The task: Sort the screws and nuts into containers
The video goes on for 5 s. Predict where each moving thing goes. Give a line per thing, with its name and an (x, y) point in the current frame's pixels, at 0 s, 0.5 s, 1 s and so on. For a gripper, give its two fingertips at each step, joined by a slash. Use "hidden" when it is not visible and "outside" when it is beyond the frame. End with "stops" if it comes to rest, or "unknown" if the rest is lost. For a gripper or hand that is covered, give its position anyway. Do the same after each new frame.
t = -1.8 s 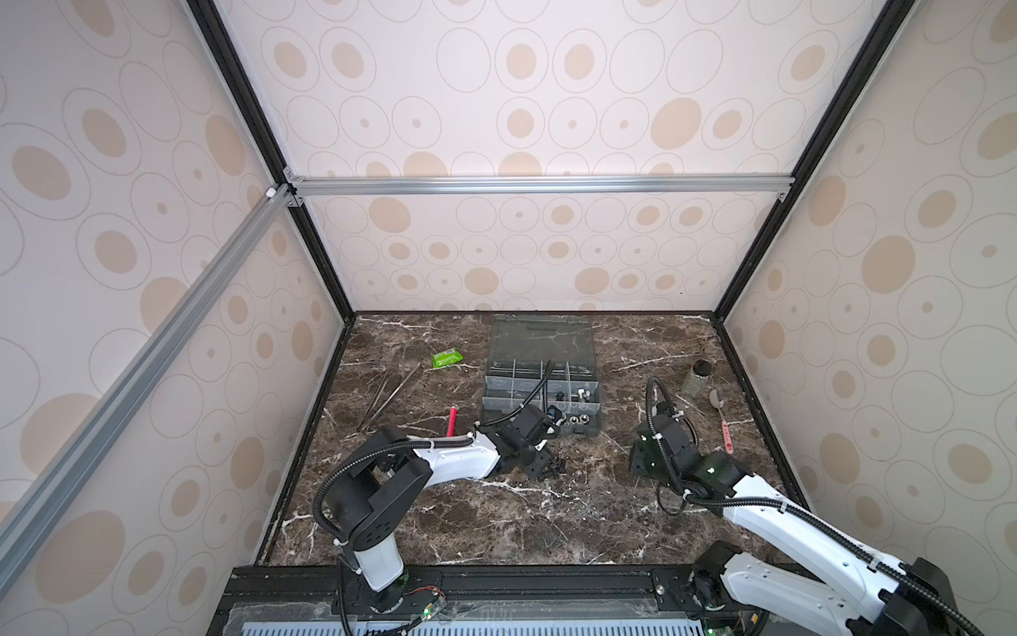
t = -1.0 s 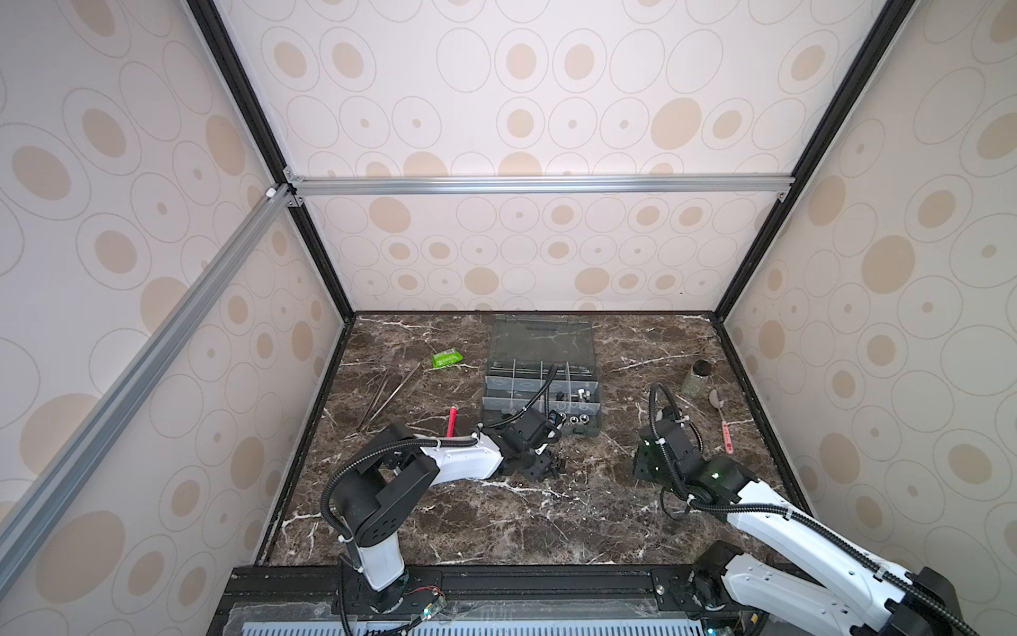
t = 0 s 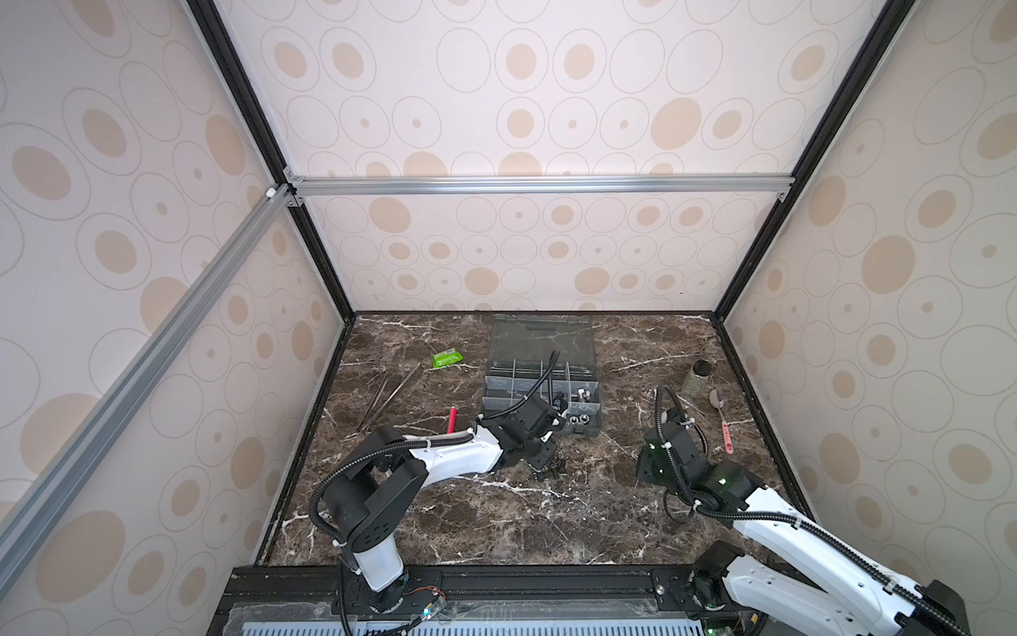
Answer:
black nut 1: (540, 464) hidden hidden hidden (561, 394) hidden hidden hidden (561, 394) stops
left gripper: (537, 467)/(543, 463) (550, 413)/(557, 408) (552, 404)/(560, 398) (543, 413)/(552, 408) (520, 433)/(530, 431) (505, 443)/(515, 442) (496, 447)/(506, 446) (491, 450)/(500, 448) stops
right gripper: (639, 479)/(648, 483) (639, 479)/(648, 483) (637, 475)/(646, 480) (626, 466)/(636, 471) (604, 452)/(613, 456) (566, 451)/(576, 453) (546, 458)/(556, 460) stops

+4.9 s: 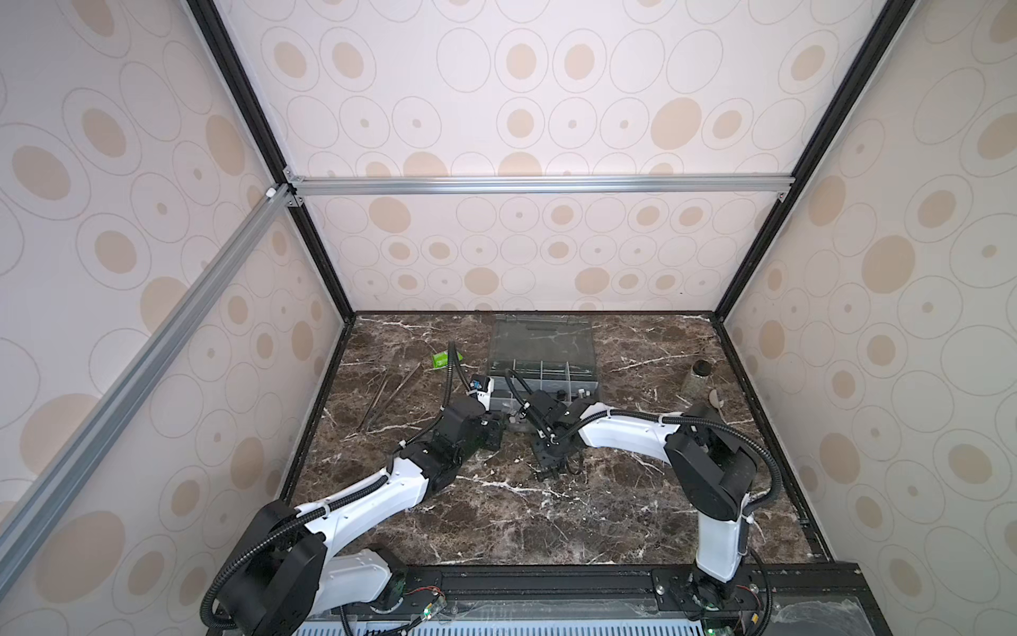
left gripper: (488, 450)/(497, 450) (486, 453)/(495, 453) (485, 456)/(494, 456) (485, 456)/(494, 456) (485, 456)/(494, 456) (486, 456)/(496, 456) (494, 455)/(504, 454) (520, 461)/(529, 460) (547, 476)/(558, 471) stops
right gripper: (545, 467)/(551, 467) (544, 432)/(550, 432) (545, 394)/(551, 394) (546, 397)/(553, 397) (546, 397)/(554, 397) (555, 397)/(564, 399) (578, 416)/(588, 418) (607, 440)/(617, 445) (623, 457)/(633, 461) stops

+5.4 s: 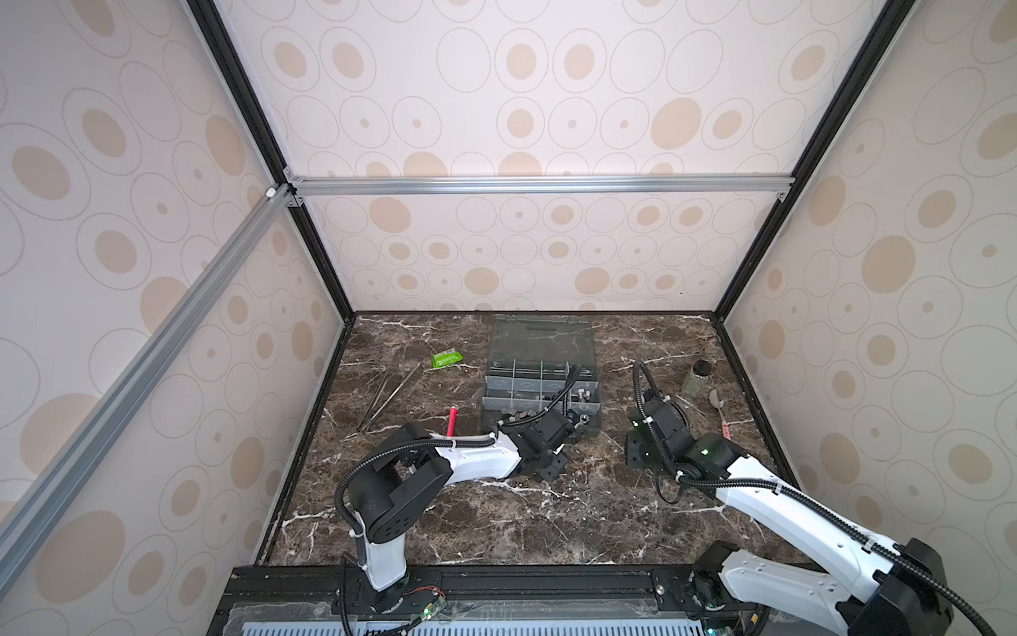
left gripper: (547, 479)/(558, 471) (547, 479)/(558, 471) (548, 479)/(555, 472) (548, 479)/(555, 472) (552, 454)/(558, 449) (556, 415)/(563, 410) (559, 406)/(565, 401) (558, 407)/(567, 401) (550, 399)/(560, 394) (536, 406)/(546, 403) (518, 419)/(528, 418)

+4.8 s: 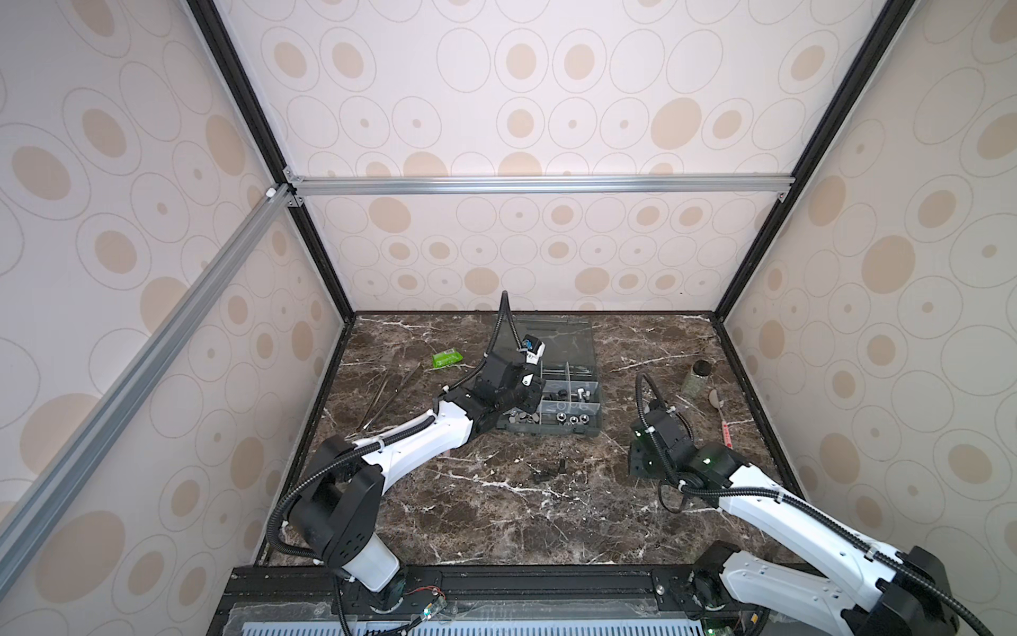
black screw: (543, 475) (543, 475) (543, 475) (543, 475) (543, 475) (543, 475) (543, 467) (542, 453) hidden hidden hidden
left gripper: (528, 412)/(537, 410) (504, 431)/(513, 429) (492, 441)/(502, 439) (489, 444)/(498, 443) (488, 444)/(497, 444) (488, 444)/(497, 444) (487, 445)/(496, 445) (485, 447)/(494, 447) (481, 451)/(491, 451) stops
right gripper: (629, 472)/(639, 477) (601, 469)/(610, 472) (569, 466)/(578, 468) (554, 469)/(564, 471) (552, 471)/(561, 473) (552, 472)/(558, 474) (550, 464)/(556, 465) (547, 450)/(553, 452) (535, 414)/(542, 415) (523, 393)/(529, 394) (523, 393)/(533, 394)

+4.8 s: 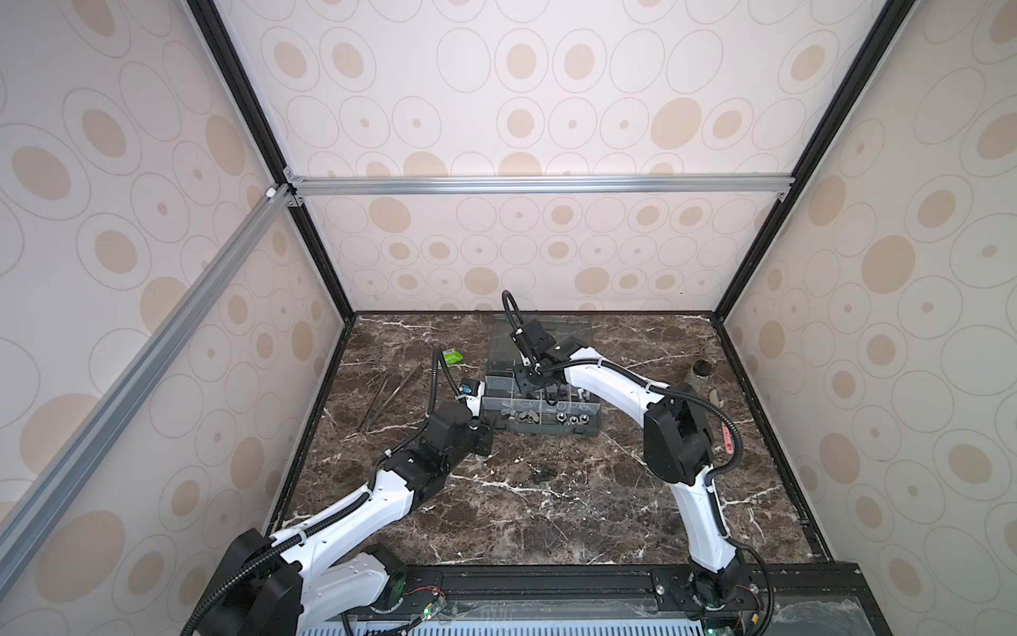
left gripper: (478, 455)/(488, 455) (479, 456)/(489, 456) (482, 455)/(492, 455) (486, 454)/(496, 454) (499, 458)/(508, 458) (517, 468)/(527, 467) (538, 487)/(548, 480) (550, 499)/(561, 489) (550, 501)/(560, 492) (551, 497)/(557, 491) (544, 461)/(551, 456)
right gripper: (521, 393)/(531, 394) (527, 393)/(536, 394) (543, 403)/(552, 405) (565, 421)/(574, 424) (587, 438)/(596, 442) (604, 452)/(614, 457) (606, 454)/(615, 458) (607, 455)/(617, 460) (609, 456)/(618, 461) (612, 460)/(622, 464) (617, 461)/(627, 466)

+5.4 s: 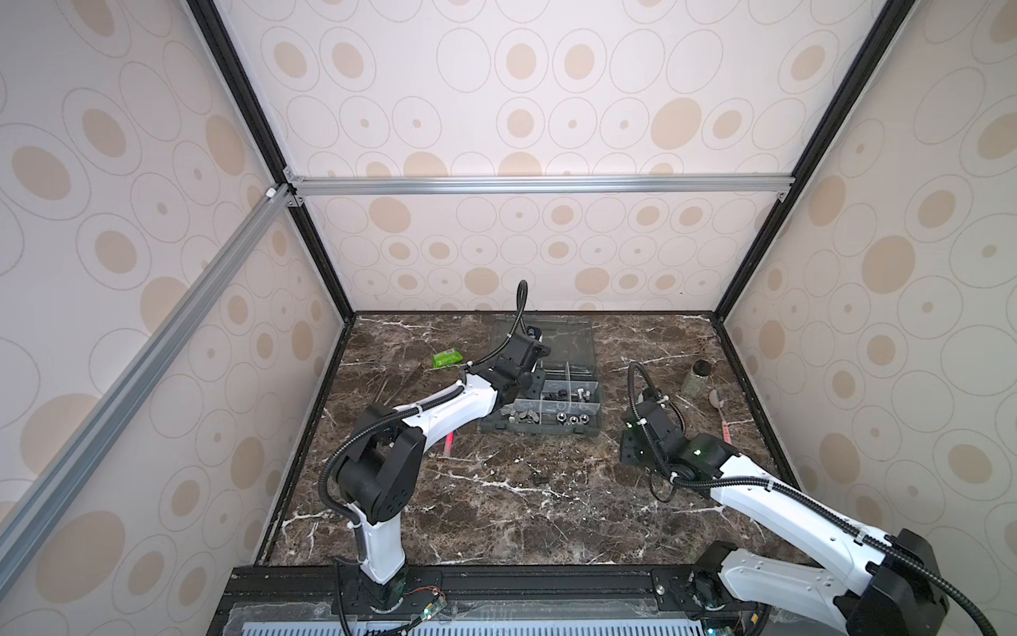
left gripper: (529, 397)/(536, 393) (526, 399)/(533, 394) (523, 402)/(530, 398) (519, 405)/(527, 402) (515, 408)/(525, 406) (503, 419)/(512, 418) (491, 428)/(501, 428) (487, 431)/(497, 431) stops
right gripper: (621, 461)/(631, 466) (625, 464)/(635, 469) (625, 467)/(634, 471) (623, 469)/(633, 474) (621, 472)/(631, 477) (595, 477)/(604, 480) (566, 481)/(576, 484) (544, 485)/(555, 487) (533, 489)/(543, 490) (533, 489)/(541, 489) (528, 475)/(535, 476)

